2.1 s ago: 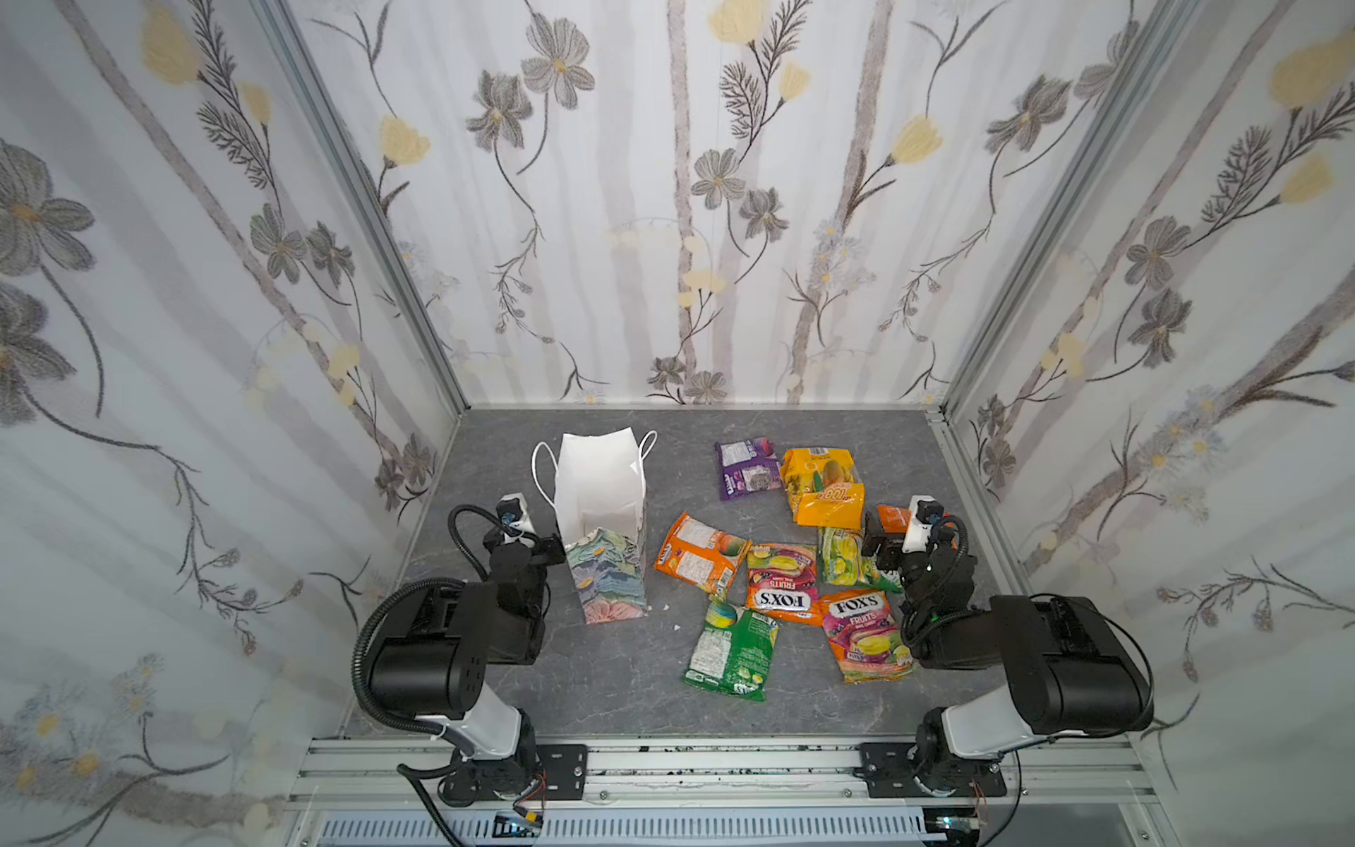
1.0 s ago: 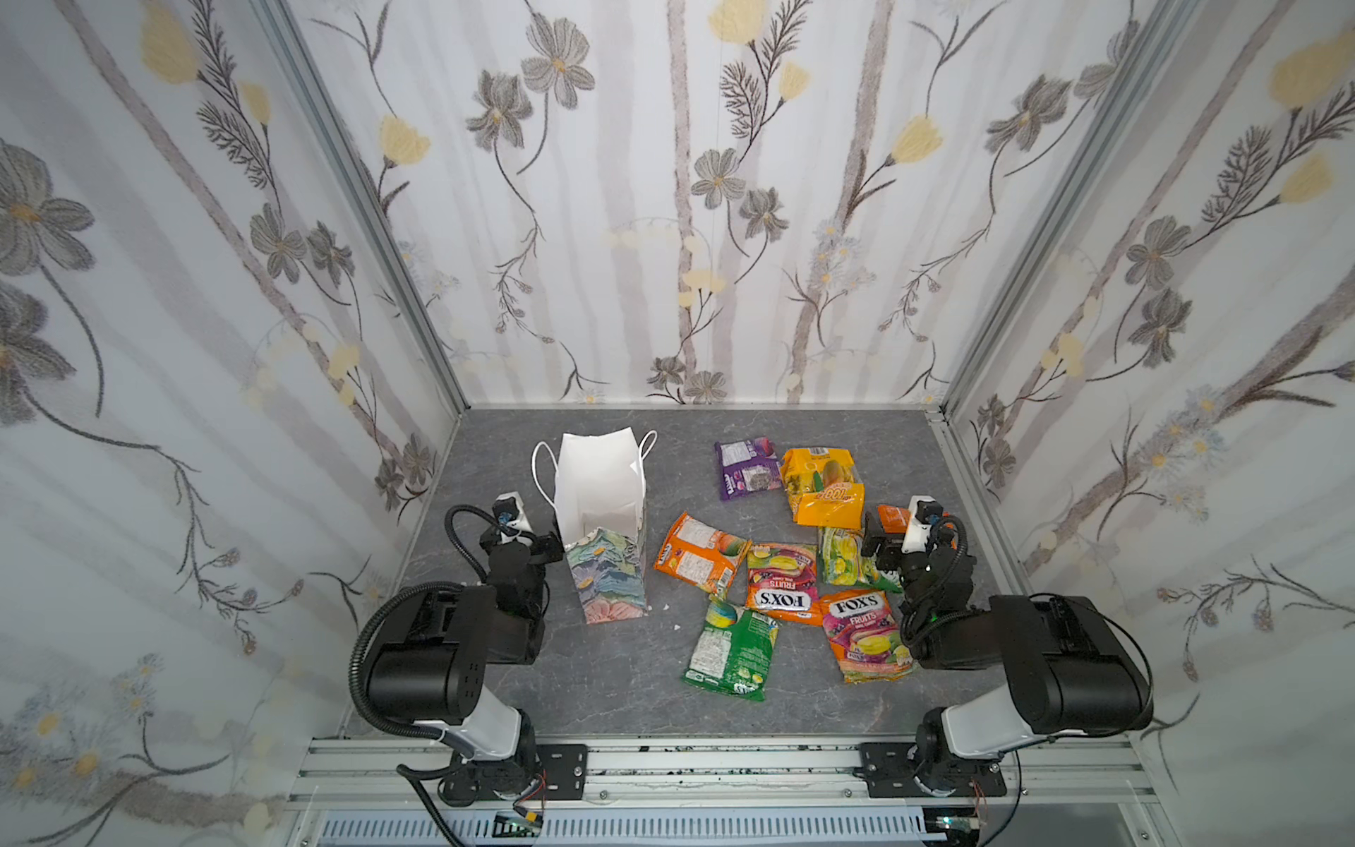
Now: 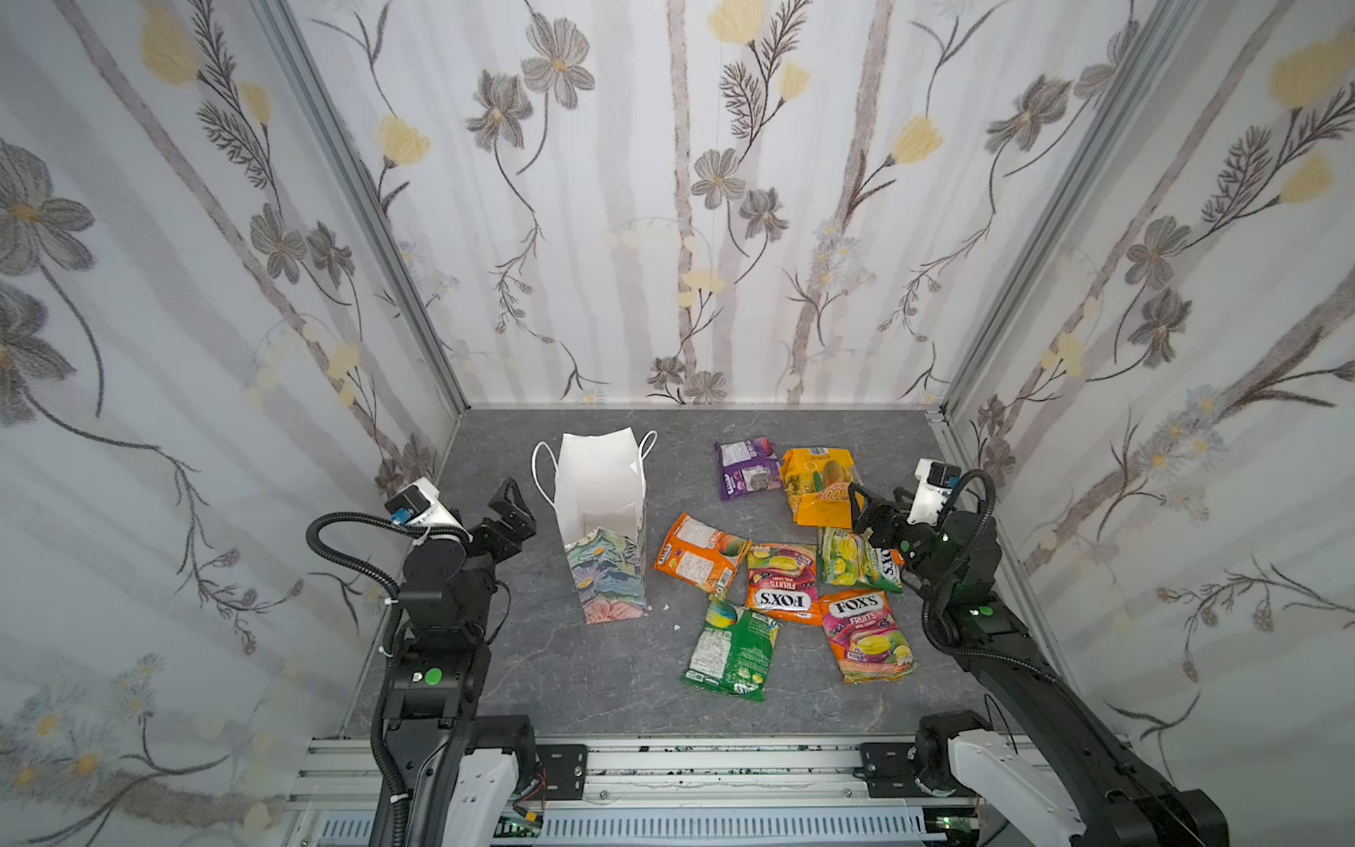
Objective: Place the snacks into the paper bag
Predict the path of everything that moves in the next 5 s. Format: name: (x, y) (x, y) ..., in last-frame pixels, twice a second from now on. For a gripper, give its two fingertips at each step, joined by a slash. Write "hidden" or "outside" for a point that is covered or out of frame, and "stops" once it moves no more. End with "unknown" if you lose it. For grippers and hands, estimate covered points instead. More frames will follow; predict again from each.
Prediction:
robot's left gripper: (456, 511)/(509, 482) (511, 524)/(562, 506) (522, 518)/(569, 509) (530, 514)/(561, 509) (533, 517)/(560, 513) (525, 499)/(551, 495) stops
robot's right gripper: (849, 487)/(891, 490) (797, 528)/(834, 523) (786, 553)/(823, 546) (782, 564)/(819, 556) (771, 587)/(806, 577) (766, 606)/(800, 597) (754, 626)/(784, 616) (732, 690)/(758, 665) (728, 701)/(751, 671) (738, 707)/(764, 675) (744, 707)/(768, 679)

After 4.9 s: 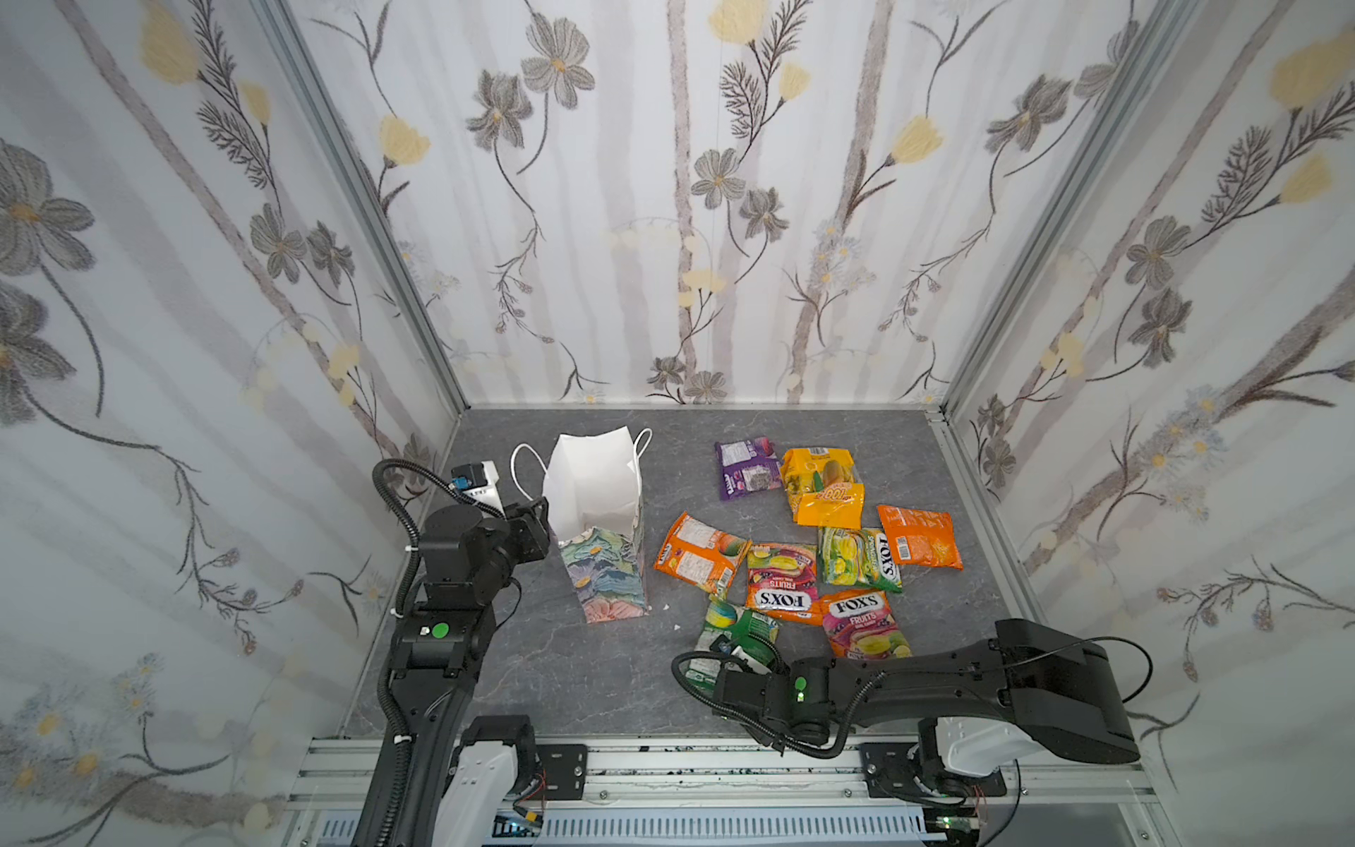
green snack packet: (733, 650) (731, 646) (730, 639) (730, 628) (728, 618) (728, 584) (730, 542) (715, 503) (689, 464) (651, 451) (609, 454)
robot's right gripper: (745, 708)/(769, 679) (749, 695)/(762, 681) (756, 681)/(757, 681) (753, 658)/(754, 657) (747, 635)/(748, 635) (744, 607)/(744, 606) (739, 562)/(740, 562) (724, 519)/(725, 519) (692, 470)/(693, 469) (649, 445)/(650, 444) (600, 454)/(601, 453)

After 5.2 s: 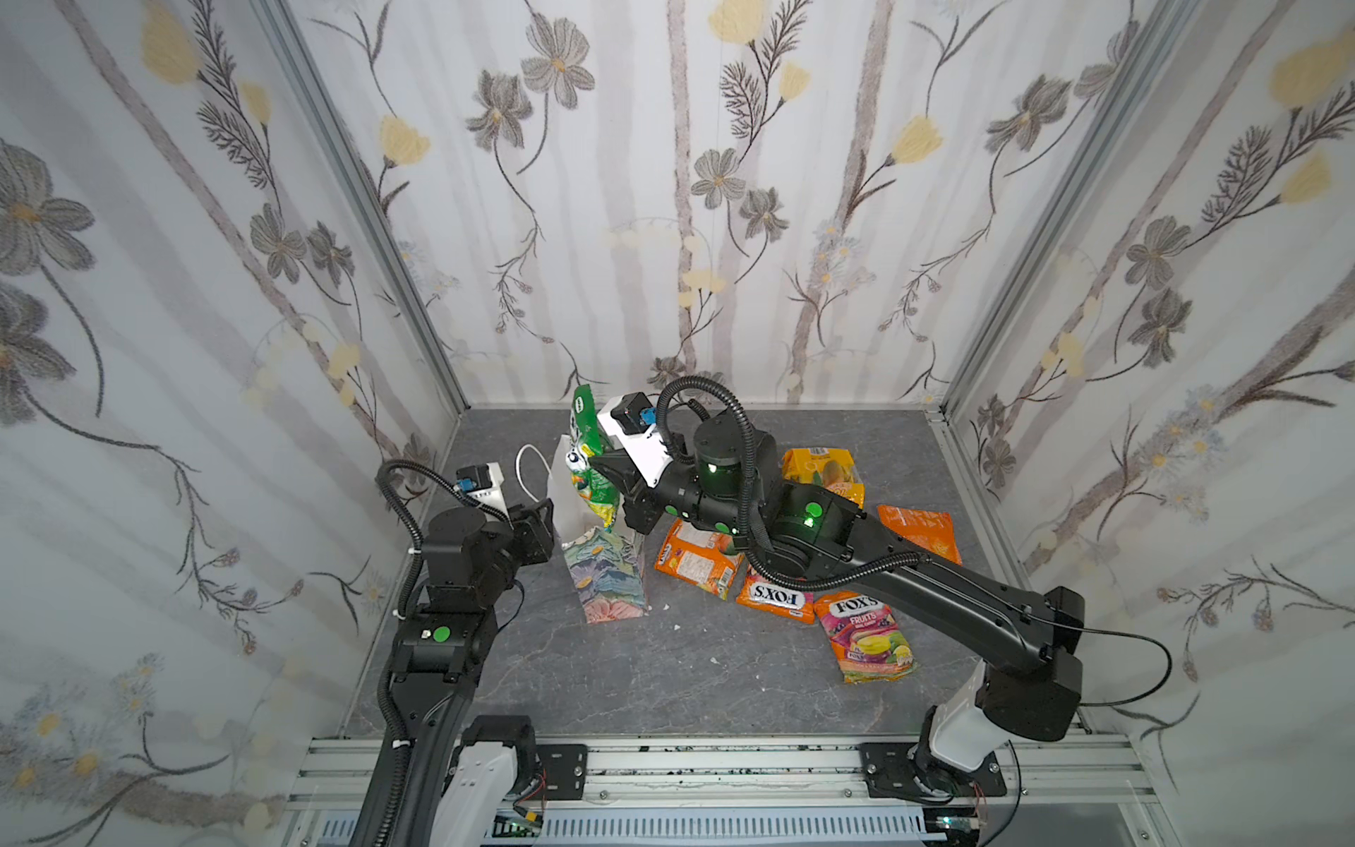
green snack packet: (593, 455) (608, 459) (618, 468) (622, 478) hidden hidden hidden hidden hidden hidden hidden
robot's right gripper: (591, 460)/(592, 459) (602, 457)/(602, 457) (614, 478)/(614, 477) (617, 478)/(620, 475) (608, 478)/(621, 466) (689, 517)/(703, 503) (744, 566)/(760, 552) (783, 584)/(807, 574) (798, 611)/(823, 604) (799, 621)/(824, 617) (796, 610)/(822, 606)

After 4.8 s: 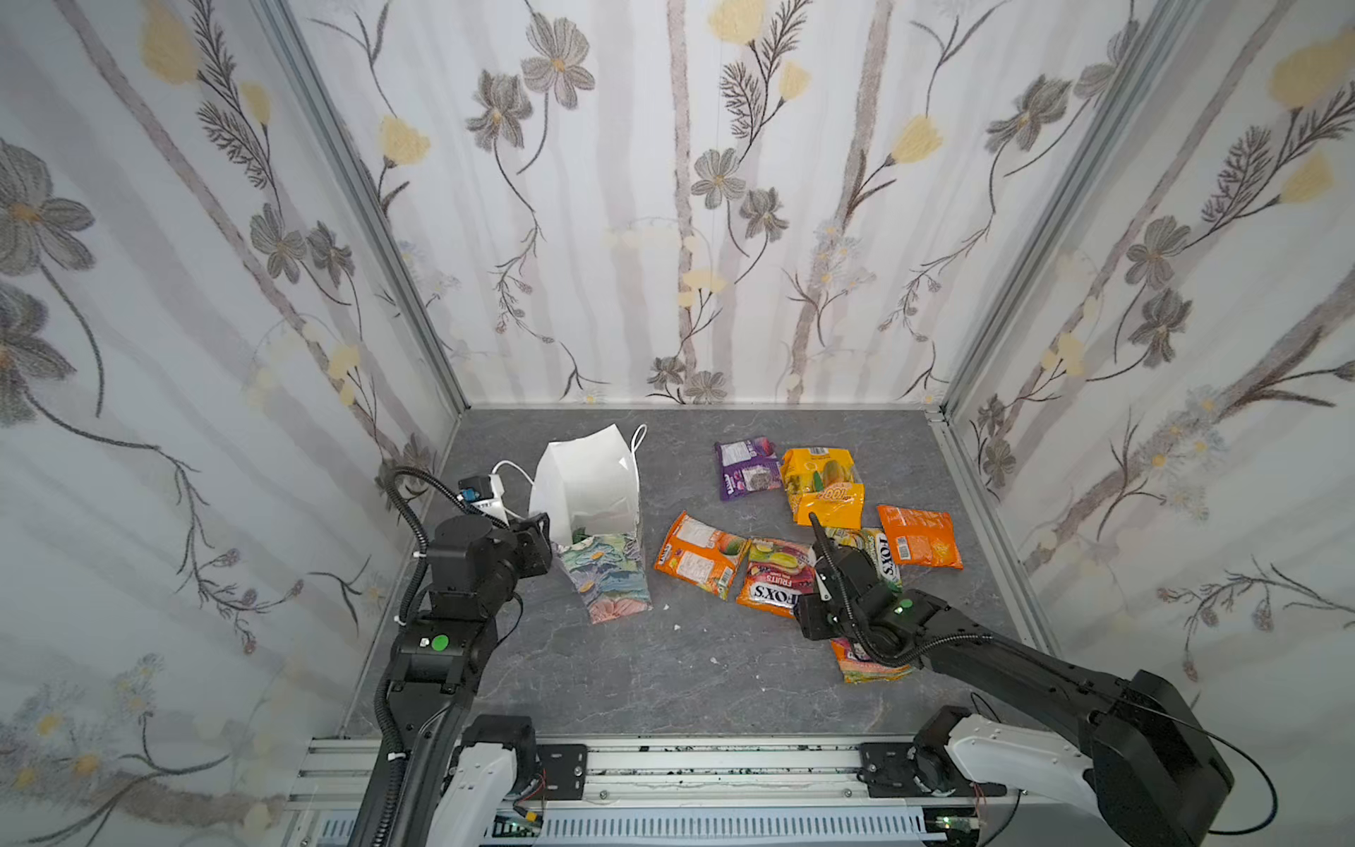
orange Fox's candy packet: (779, 578) (779, 578) (779, 578) (779, 578) (777, 578) (783, 573) (783, 566) (766, 556) (745, 539) (720, 519) (680, 501)
robot's right gripper: (796, 612)/(821, 609) (799, 607)/(825, 604) (796, 609)/(817, 607) (800, 606)/(809, 606) (804, 604)/(805, 604) (805, 592)/(805, 592) (798, 574)/(799, 574) (791, 550)/(792, 549) (767, 531)/(768, 531) (750, 505)/(751, 504) (703, 485)/(704, 484)

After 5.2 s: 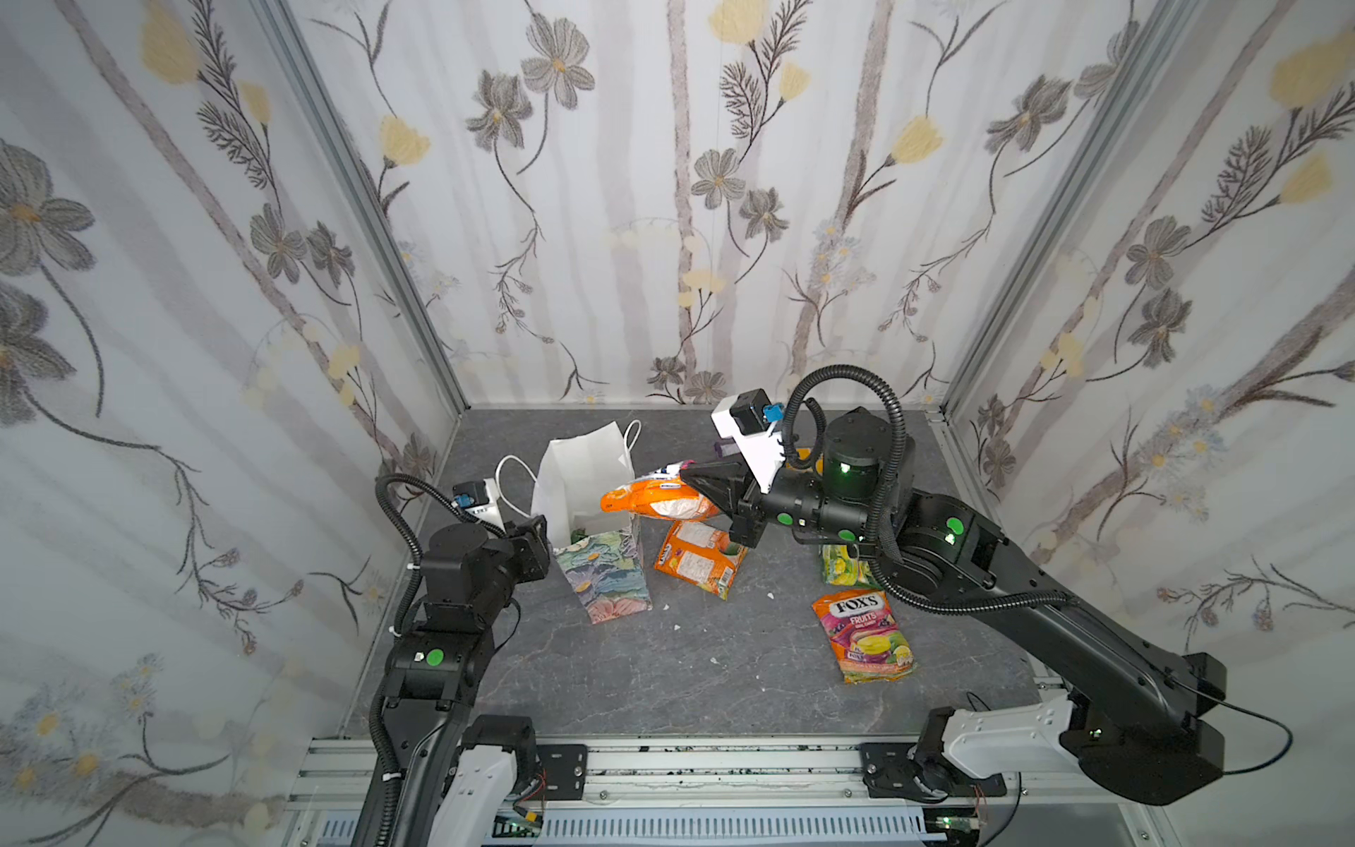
orange Fox's candy packet: (661, 495) (600, 482) (568, 454) (569, 440) (577, 460) (589, 481) (593, 504) (591, 526) (596, 538) stops
robot's right gripper: (682, 474)/(683, 473) (623, 461)/(623, 460) (575, 430)/(576, 428) (575, 424)/(575, 423) (586, 434)/(586, 433) (604, 455)/(604, 453) (598, 479)/(598, 478) (586, 504)/(587, 503) (586, 507)/(586, 505) (579, 514)/(584, 491) (578, 496)/(586, 474)

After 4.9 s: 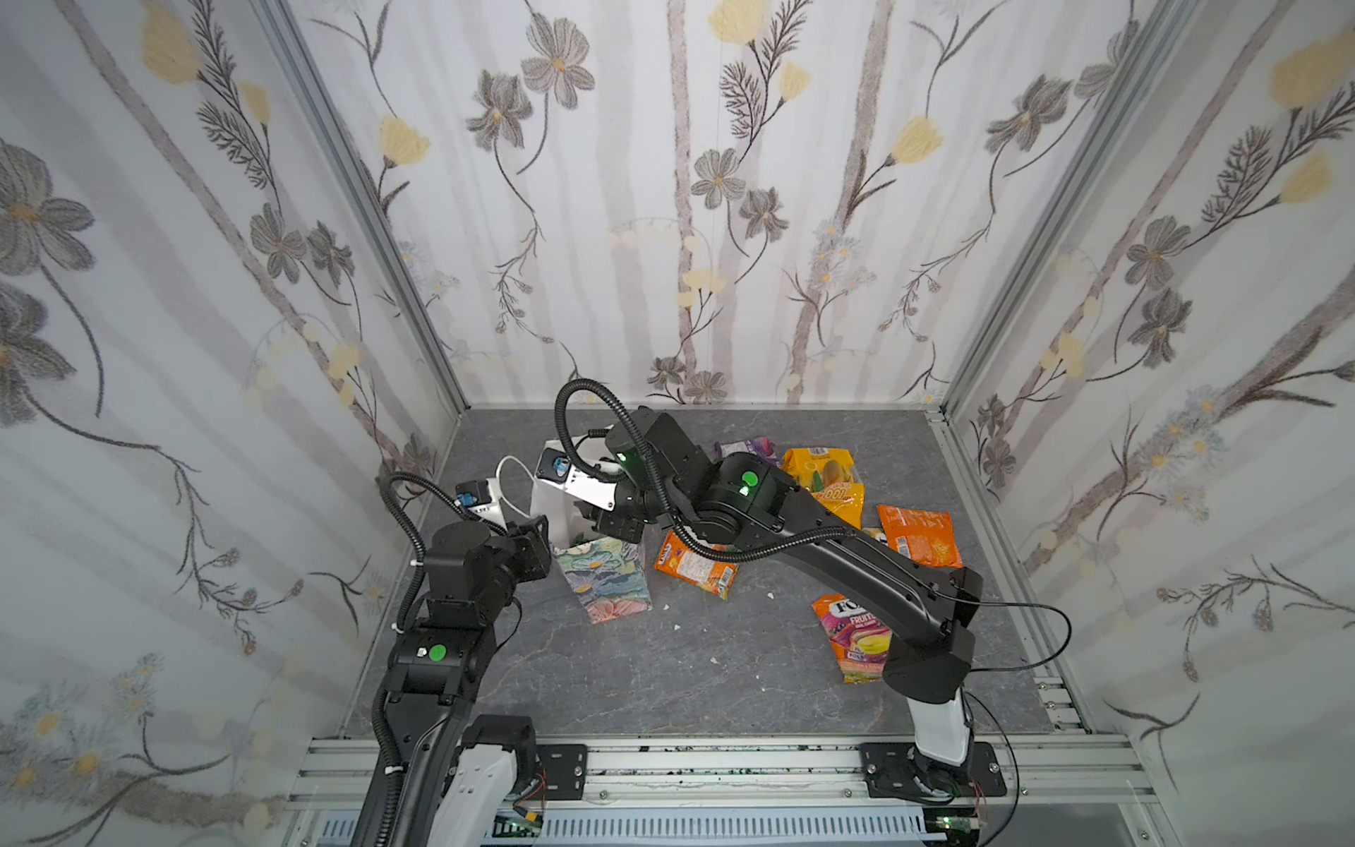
robot's right gripper: (578, 503)/(585, 481) (600, 493)/(612, 468) (697, 515)/(715, 489) (774, 535)/(805, 517) (805, 564)/(846, 557) (810, 603)/(848, 602) (808, 617)/(844, 617) (783, 617)/(812, 617) (739, 591)/(768, 587) (841, 581)/(884, 591) (853, 605)/(894, 620)

